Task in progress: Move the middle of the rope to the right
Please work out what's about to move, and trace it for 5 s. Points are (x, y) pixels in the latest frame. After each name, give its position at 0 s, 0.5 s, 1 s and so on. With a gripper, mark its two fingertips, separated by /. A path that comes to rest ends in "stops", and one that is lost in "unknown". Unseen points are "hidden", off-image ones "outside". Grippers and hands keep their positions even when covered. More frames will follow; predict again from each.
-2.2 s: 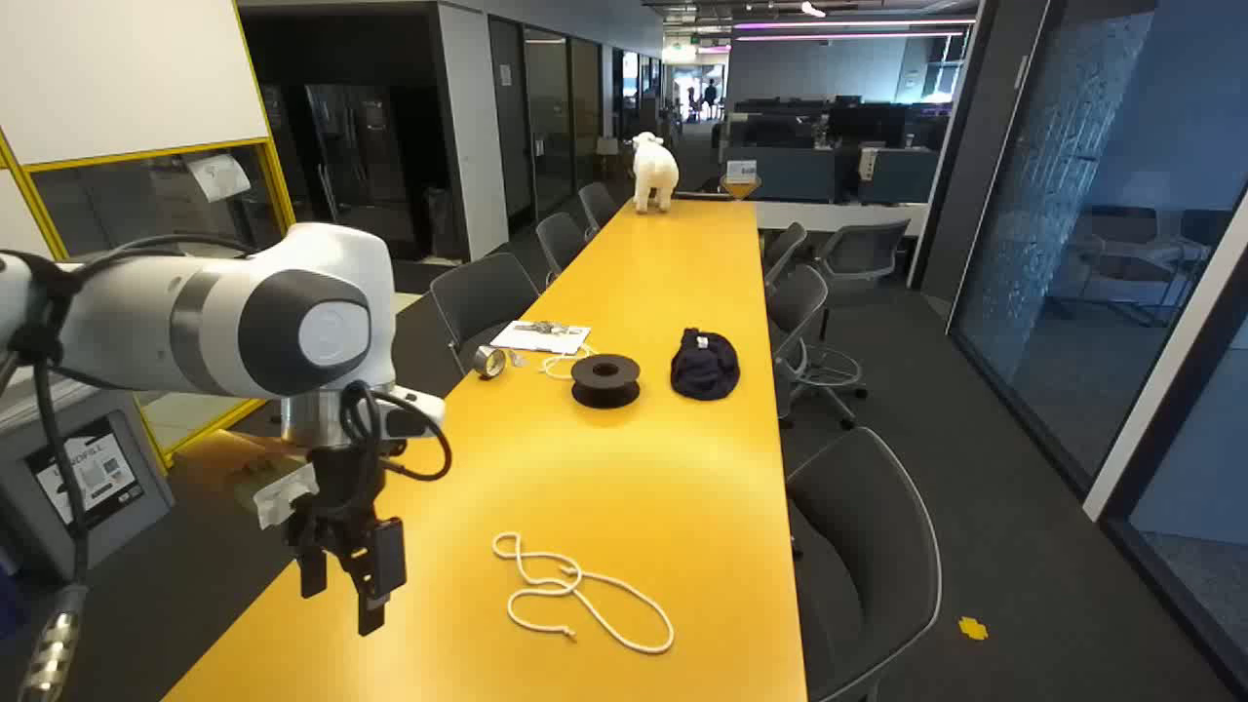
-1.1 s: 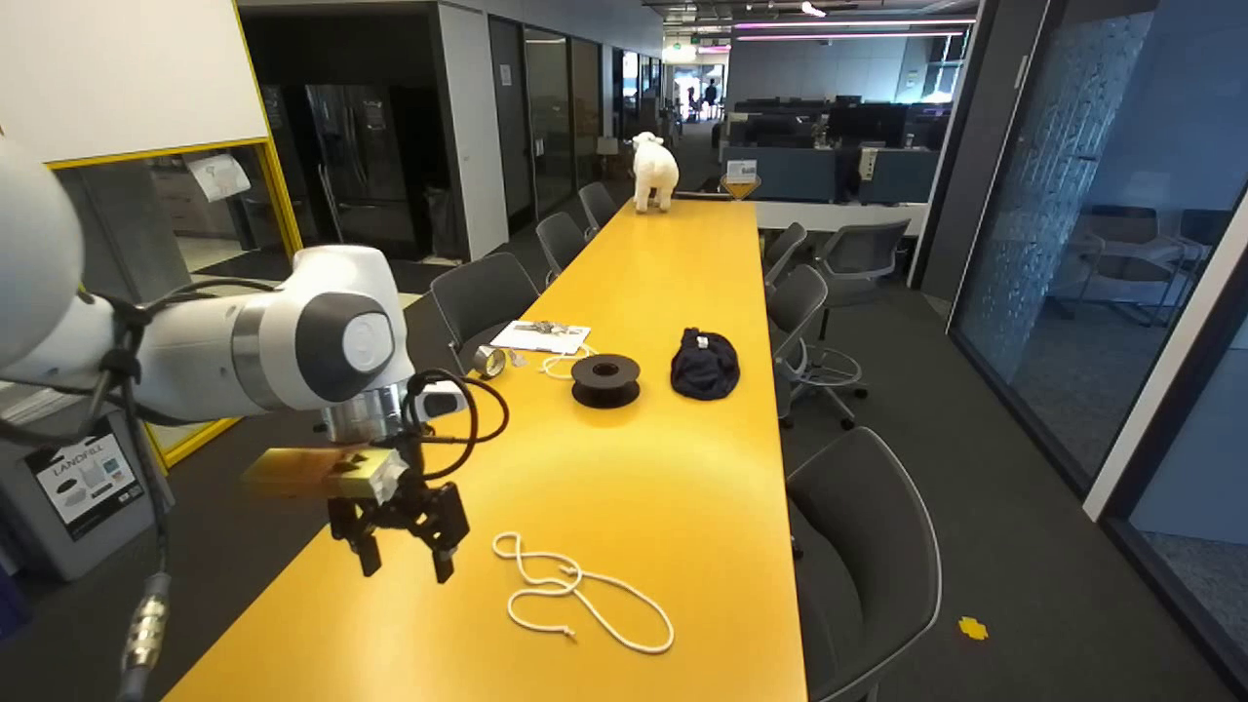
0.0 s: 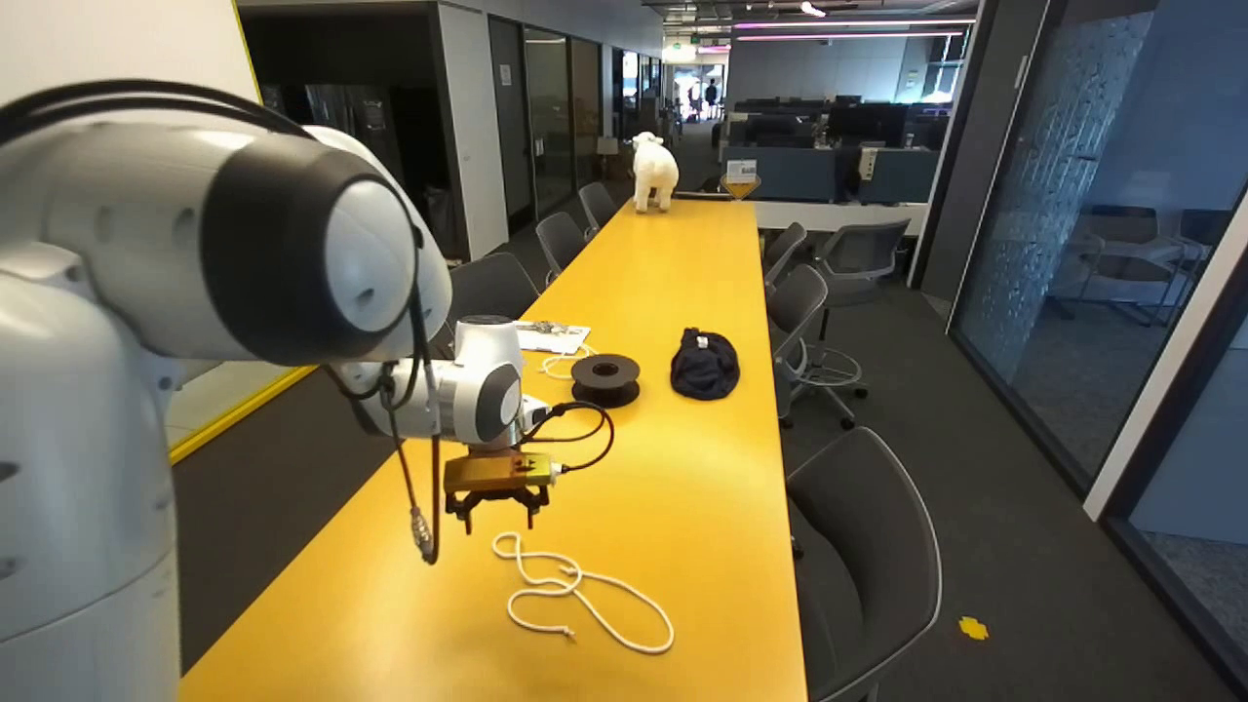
white rope: (575, 593) (575, 593) (575, 593) (575, 593) (575, 593) (575, 593) (575, 593) (577, 593) (578, 593) (575, 587) (553, 565)
gripper: (529, 524)/(472, 530) (513, 535)/(461, 541) (520, 543)/(471, 553) (533, 533)/(486, 544) (538, 536)/(493, 547) (540, 535)/(495, 545) (539, 536)/(500, 545) (528, 542)/(515, 545) (524, 544)/(522, 544) (530, 529)/(528, 530) (525, 463)/(523, 463)

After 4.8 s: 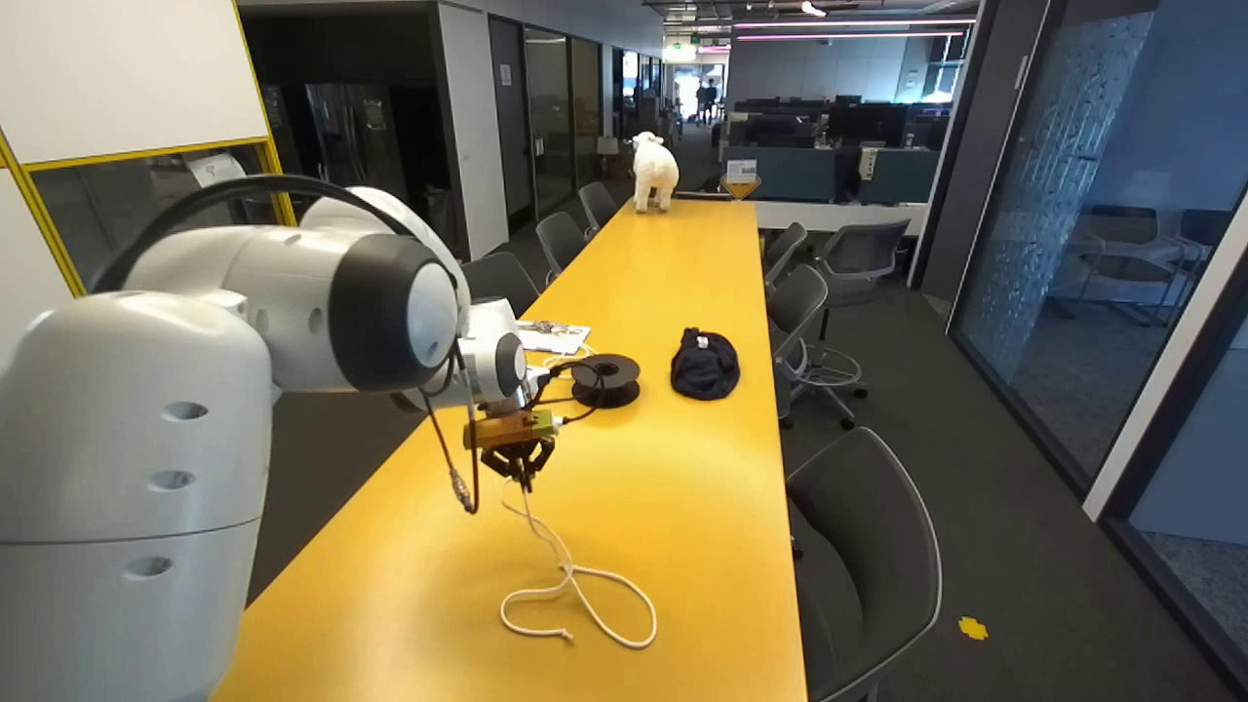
white rope: (569, 579) (529, 543) (492, 491) (420, 480) (404, 472) (435, 485) (494, 535) (527, 575) (541, 608) (555, 635) (569, 639)
gripper: (530, 491)/(528, 492) (510, 415)/(508, 415) (445, 344)/(443, 344) (384, 330)/(382, 331) (364, 320)/(362, 320) (416, 340)/(414, 341) (521, 418)/(519, 419) (589, 492)/(587, 492) (628, 554)/(625, 554) (656, 617)/(654, 616) (701, 650)/(698, 650)

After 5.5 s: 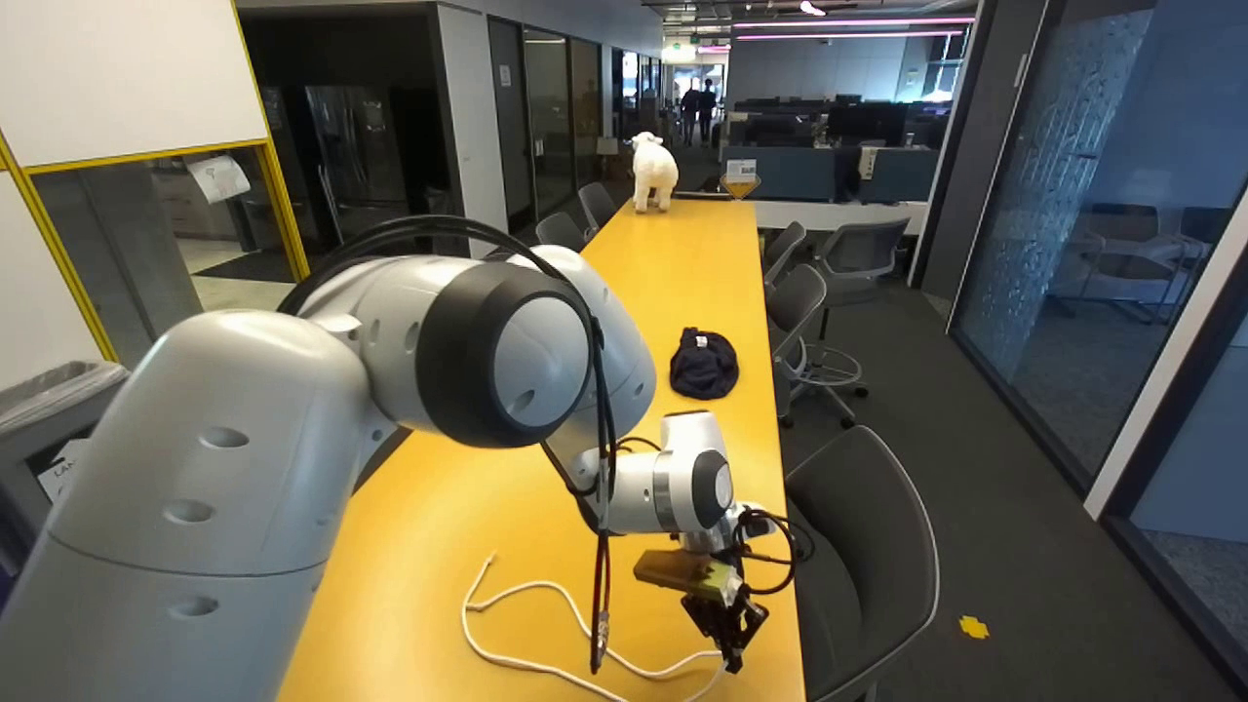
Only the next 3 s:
gripper: (737, 668)/(734, 668) (746, 676)/(733, 671) (758, 673)/(715, 656) (731, 651)/(677, 635) (674, 626)/(613, 615) (589, 604)/(523, 599) (496, 524)/(430, 522)

